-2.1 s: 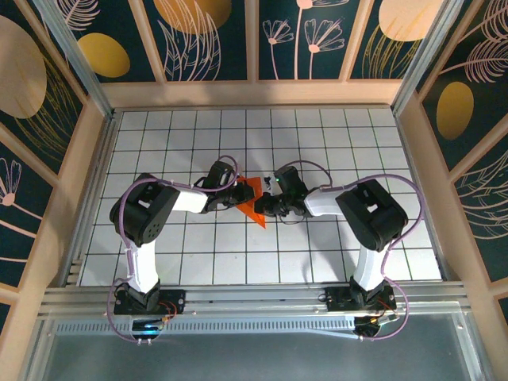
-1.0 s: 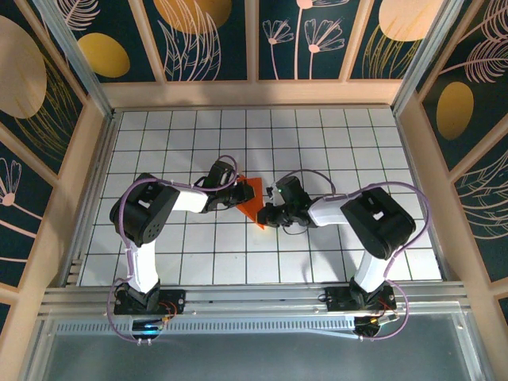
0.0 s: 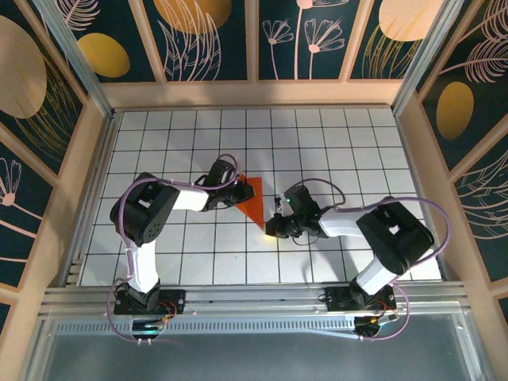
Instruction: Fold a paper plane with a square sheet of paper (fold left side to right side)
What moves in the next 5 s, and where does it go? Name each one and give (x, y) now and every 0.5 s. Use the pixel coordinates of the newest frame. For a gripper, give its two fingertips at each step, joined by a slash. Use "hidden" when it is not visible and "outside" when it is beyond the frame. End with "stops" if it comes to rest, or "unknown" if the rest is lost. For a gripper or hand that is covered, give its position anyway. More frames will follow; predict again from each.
orange folded paper: (250, 198) (250, 198) (250, 198) (248, 188) (245, 179) (244, 173) (245, 171) (245, 169) (248, 170) (250, 170) (265, 158)
robot's left gripper: (255, 190)/(255, 190) (251, 164)/(255, 162) (219, 181)/(226, 178) (210, 182)/(223, 176) (224, 156)/(230, 156) (238, 158)/(242, 158) (240, 156)/(241, 156) (240, 154)/(240, 154) (243, 156)/(243, 156) (244, 156)/(246, 156) (202, 155)/(216, 152)
robot's right gripper: (265, 230)/(265, 230) (262, 197)/(270, 196) (254, 197)/(260, 196) (266, 179)/(266, 179) (267, 162)/(267, 162) (253, 172)/(253, 172) (252, 171)/(252, 171) (264, 165)/(268, 158) (253, 182)/(258, 174) (253, 171)/(253, 170) (267, 154)/(267, 154)

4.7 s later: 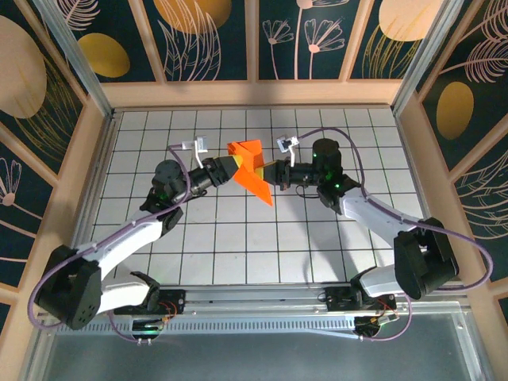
orange folded paper: (251, 169) (275, 150) (275, 176) (271, 185) (270, 187) (270, 187) (270, 187) (249, 194) (246, 208) stops
robot's left gripper: (235, 153)/(240, 153) (179, 171)/(197, 164) (157, 194)/(178, 182) (162, 196)/(184, 185) (210, 184)/(226, 176) (244, 177)/(256, 168) (258, 169)/(262, 166) (237, 173)/(237, 173) (238, 188)/(238, 188) stops
robot's right gripper: (256, 169)/(256, 169) (272, 150)/(272, 150) (274, 174)/(274, 174) (258, 190)/(271, 184) (289, 165)/(309, 168) (303, 168)/(322, 177) (310, 167)/(328, 175) (296, 168)/(313, 169) (260, 192)/(269, 187) (252, 203)/(257, 197) (254, 197)/(257, 193)

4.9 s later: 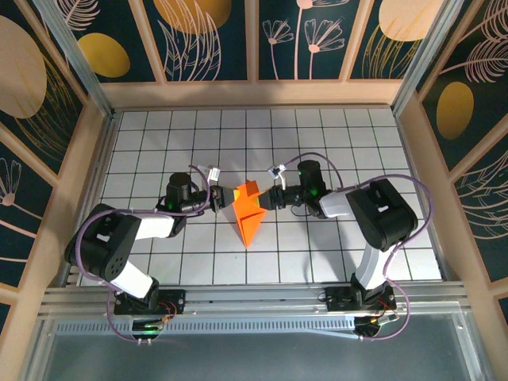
orange folded paper: (248, 210) (251, 205) (254, 200) (256, 197) (256, 196) (257, 196) (258, 197) (262, 198) (268, 199) stops
robot's left gripper: (239, 189)/(240, 189) (237, 190)/(241, 191) (227, 181)/(236, 183) (249, 203)/(260, 209) (260, 207)/(273, 215) (254, 207)/(265, 214) (255, 210)/(259, 213) (259, 211)/(259, 211) (262, 212)/(262, 212) (266, 208)/(266, 208) (267, 209)/(267, 209)
robot's right gripper: (253, 200)/(257, 196) (255, 192)/(255, 192) (262, 184)/(262, 184) (267, 180)/(267, 180) (268, 180)/(268, 180) (268, 180)/(268, 180) (268, 181)/(268, 181) (274, 182)/(274, 183) (299, 169)/(304, 172) (307, 179)/(315, 182) (301, 185)/(310, 188)

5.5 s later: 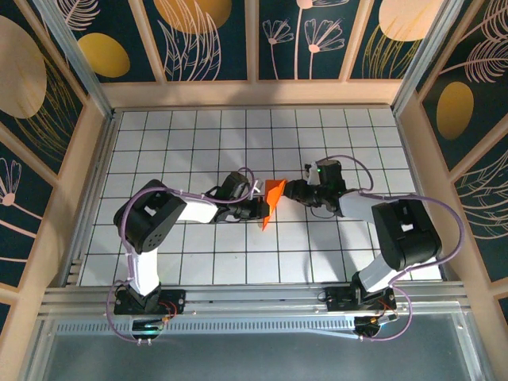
robot's right gripper: (283, 190)/(291, 193) (278, 194)/(286, 197) (277, 194)/(284, 197) (275, 193)/(282, 196) (275, 193)/(282, 196) (274, 194)/(282, 196) (274, 194)/(282, 196) (275, 194)/(282, 196) (281, 192)/(287, 194) (279, 192)/(279, 193) (279, 195)/(280, 195)

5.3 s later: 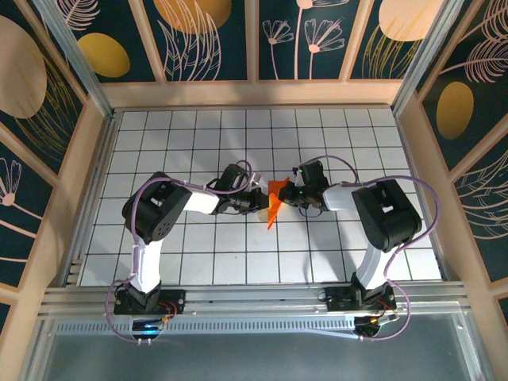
robot's left gripper: (272, 203)/(272, 203) (266, 198)/(270, 197) (269, 198)/(270, 198) (277, 212)/(278, 211) (277, 217)/(277, 217) stops
robot's right gripper: (280, 196)/(280, 196) (281, 196)/(281, 196) (280, 196)/(280, 196) (280, 196)/(280, 196) (280, 196)/(280, 196) (280, 196)/(280, 196) (281, 189)/(281, 189) (277, 196)/(277, 196) (279, 191)/(280, 191) (287, 181)/(287, 181) (294, 172)/(294, 172)

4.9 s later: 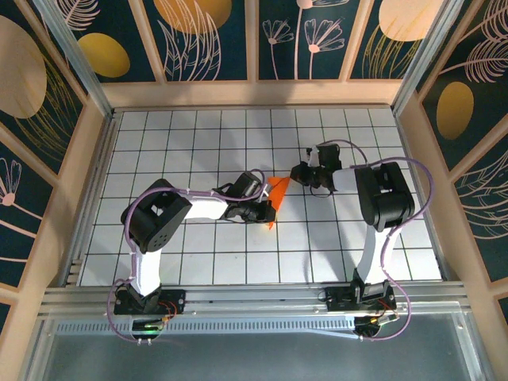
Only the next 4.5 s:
robot's right gripper: (292, 174)/(292, 174) (300, 172)/(300, 173) (281, 192)/(281, 192) (273, 200)/(274, 200) stops

